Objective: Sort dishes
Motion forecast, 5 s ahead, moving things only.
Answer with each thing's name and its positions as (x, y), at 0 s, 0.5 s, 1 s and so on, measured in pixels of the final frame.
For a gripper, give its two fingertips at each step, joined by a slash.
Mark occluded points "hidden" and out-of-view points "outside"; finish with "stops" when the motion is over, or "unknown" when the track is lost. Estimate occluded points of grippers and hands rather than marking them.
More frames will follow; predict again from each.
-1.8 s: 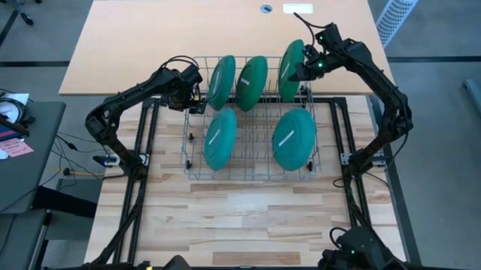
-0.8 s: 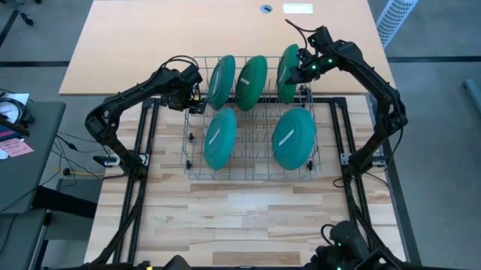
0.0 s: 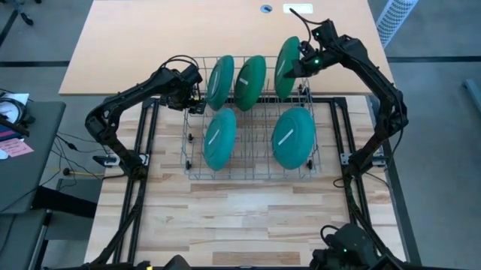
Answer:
green plate: (287, 67) (284, 67) (282, 72) (280, 74) (281, 75) (281, 77) (281, 79) (282, 81) (285, 82) stops
robot's right gripper: (283, 78)/(284, 78) (281, 77)/(282, 77) (279, 82)/(280, 82) (277, 87)/(279, 86) (278, 84)/(279, 84) (279, 86)/(280, 86) (278, 84)/(283, 85) (282, 78)/(290, 78) (286, 70)/(294, 70) (294, 62)/(302, 62) (306, 70)/(314, 69)

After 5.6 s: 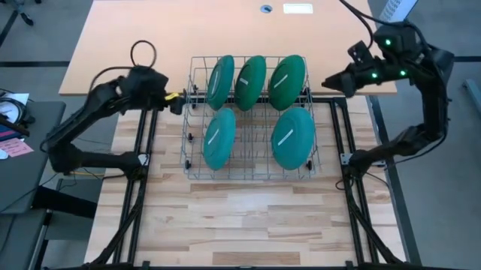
robot's left gripper: (177, 99)/(186, 101) (172, 95)/(172, 95) (158, 96)/(158, 97) (179, 99)/(179, 101) (186, 114)/(186, 115) (182, 132)/(182, 134) (186, 145)/(185, 147) (190, 179)/(190, 179) (192, 180)/(192, 180) (186, 168)/(186, 168) (187, 165)/(187, 166)
robot's right gripper: (320, 82)/(325, 79) (334, 105)/(334, 105) (360, 122)/(360, 122) (370, 126)/(370, 126) (373, 134)/(373, 134) (340, 132)/(340, 132) (329, 131)/(329, 131) (316, 150)/(316, 150) (303, 172)/(303, 172) (309, 175)/(309, 175) (307, 169)/(307, 169)

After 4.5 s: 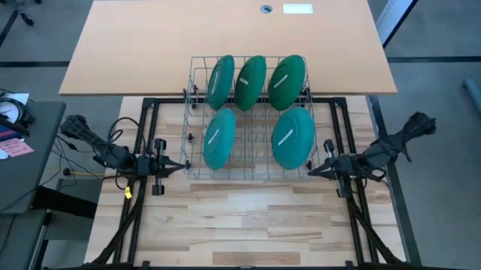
robot's left gripper: (186, 168)/(186, 168) (187, 165)/(187, 166) (188, 166)/(188, 166) (190, 165)/(190, 165) (191, 166)/(191, 166) (193, 159)/(193, 159) stops
robot's right gripper: (309, 175)/(309, 175) (307, 169)/(307, 169) (305, 171)/(305, 171) (304, 169)/(304, 169) (302, 163)/(302, 163) stops

